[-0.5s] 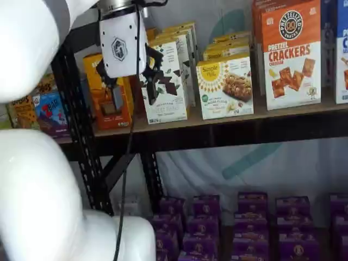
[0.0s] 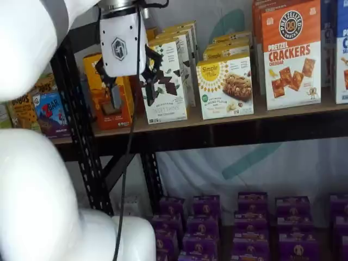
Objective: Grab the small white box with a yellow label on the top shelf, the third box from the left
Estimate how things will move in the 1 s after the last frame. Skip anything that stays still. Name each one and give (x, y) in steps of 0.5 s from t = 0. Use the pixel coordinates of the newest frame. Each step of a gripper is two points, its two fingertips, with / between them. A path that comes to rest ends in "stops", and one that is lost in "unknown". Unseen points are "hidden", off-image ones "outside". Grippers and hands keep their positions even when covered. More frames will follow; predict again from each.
gripper: (118, 105)/(150, 103) (131, 101)/(162, 97) (158, 86)/(189, 82)

